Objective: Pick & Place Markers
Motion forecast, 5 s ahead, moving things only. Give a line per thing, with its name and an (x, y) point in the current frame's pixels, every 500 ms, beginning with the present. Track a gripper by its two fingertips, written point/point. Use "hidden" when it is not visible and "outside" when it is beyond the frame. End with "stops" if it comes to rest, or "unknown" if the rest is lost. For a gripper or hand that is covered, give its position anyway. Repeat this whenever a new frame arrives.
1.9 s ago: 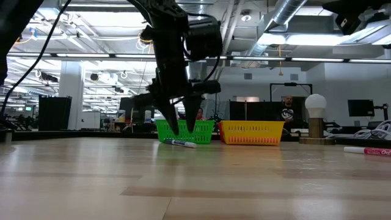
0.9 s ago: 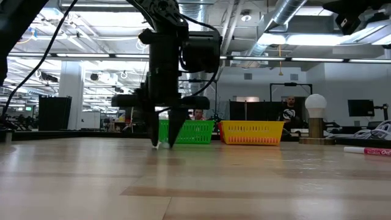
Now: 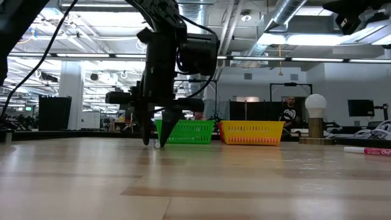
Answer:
blue and white marker: (156, 144) (156, 144) (157, 144) (157, 144) (157, 144) (157, 144) (156, 144) (156, 126) (164, 73) (184, 28) (197, 17)
robot's left gripper: (142, 148)/(156, 148) (143, 147)/(157, 147) (145, 147)/(159, 146) (146, 146)/(159, 146) (147, 146)/(161, 146) (151, 146)/(160, 146) (153, 146)/(158, 146) (152, 132)/(157, 131) (159, 84)/(164, 83) (182, 28)/(185, 25) (199, 18)/(203, 14)
robot's right gripper: outside/(323, 8) outside/(323, 8) outside/(323, 8) outside/(323, 8) outside/(323, 8) outside/(323, 8) outside/(323, 8) outside/(324, 12) outside/(326, 15) stops

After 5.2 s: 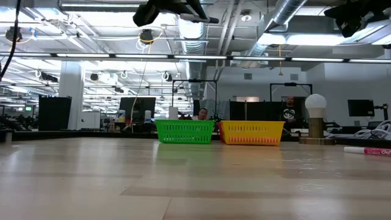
blue and white marker: (200, 18) (193, 42) (192, 65) (194, 89) (195, 112) (192, 117) (189, 121) (186, 124) hidden hidden hidden
robot's left gripper: (200, 22)/(203, 17) (198, 46)/(201, 43) (189, 61)/(191, 60) (190, 78)/(192, 77) (190, 111)/(192, 111) (178, 124)/(180, 123) (182, 124)/(184, 124) (182, 124)/(185, 123) (186, 106)/(191, 104) (200, 50)/(204, 43) (200, 5)/outside

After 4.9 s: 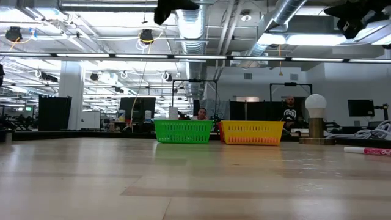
pink and white marker: (373, 151) (373, 151) (373, 151) (373, 151) (373, 151) (373, 151) (373, 151) (373, 151) (374, 151) (374, 151) (349, 125)
robot's left gripper: (198, 11)/(202, 0) outside (165, 14)/(163, 1) (157, 55)/(157, 44) (158, 54)/(157, 43) (158, 50)/(157, 39) (158, 49)/(157, 38) (158, 46)/(156, 34) (159, 44)/(157, 32) stops
robot's right gripper: outside/(325, 13) outside outside outside/(307, 15) (373, 55)/(364, 72) outside outside outside outside outside (377, 147)/(378, 148)

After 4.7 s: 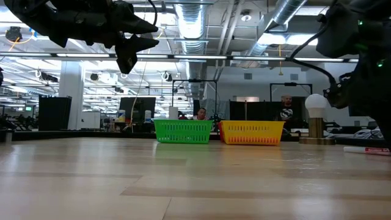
pink and white marker: (373, 151) (333, 107) (293, 63) (259, 33) (230, 20) (203, 6) (193, 4) (182, 2) (182, 4) (181, 6) (179, 9)
robot's left gripper: (159, 42)/(157, 30) (160, 41)/(157, 29) (161, 32)/(159, 19) (165, 22)/(163, 9) (172, 12)/outside (188, 12)/outside (187, 5)/outside outside (187, 1)/outside stops
robot's right gripper: outside (354, 130)/(355, 131) (281, 57)/(282, 60) (253, 31)/(253, 34) (224, 23)/(225, 27) outside/(193, 5) outside outside/(176, 1) outside/(176, 2) (180, 1)/(181, 22) (189, 13)/(191, 29)

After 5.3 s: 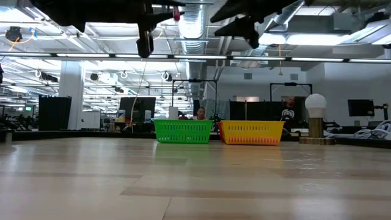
pink and white marker: (176, 12) (173, 38) (178, 58) (182, 78) (185, 100) (183, 112) (184, 116) (192, 119) hidden hidden hidden
robot's left gripper: (185, 8)/(185, 4) (184, 30)/(184, 27) (184, 44)/(185, 42) (195, 69)/(196, 67) (202, 87)/(203, 86) (196, 109)/(196, 108) (195, 115)/(195, 114) (195, 123)/(195, 122) (197, 115)/(197, 115) (195, 60)/(197, 55) outside
robot's right gripper: (209, 22)/(212, 34) (241, 22)/(243, 31) (256, 12)/(255, 22) (263, 15)/(262, 25) (262, 15)/(261, 25) (260, 19)/(260, 28) (260, 19)/(260, 28) (260, 19)/(260, 28) (260, 19)/(260, 28) (260, 20)/(260, 29) (260, 16)/(260, 26)

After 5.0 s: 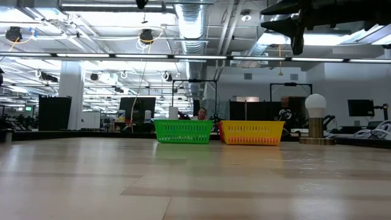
robot's left gripper: outside outside outside outside (96, 13)/outside (97, 11)/outside (101, 27)/(90, 12) (107, 50)/(100, 38) (109, 52)/(103, 41) stops
robot's right gripper: (260, 16)/(260, 26) (261, 12)/(260, 22) outside/(272, 5) outside/(288, 2) (298, 2)/(296, 13) (316, 0)/(311, 11) (320, 9)/(313, 19) (311, 32)/(307, 39) (309, 42)/(307, 49) stops

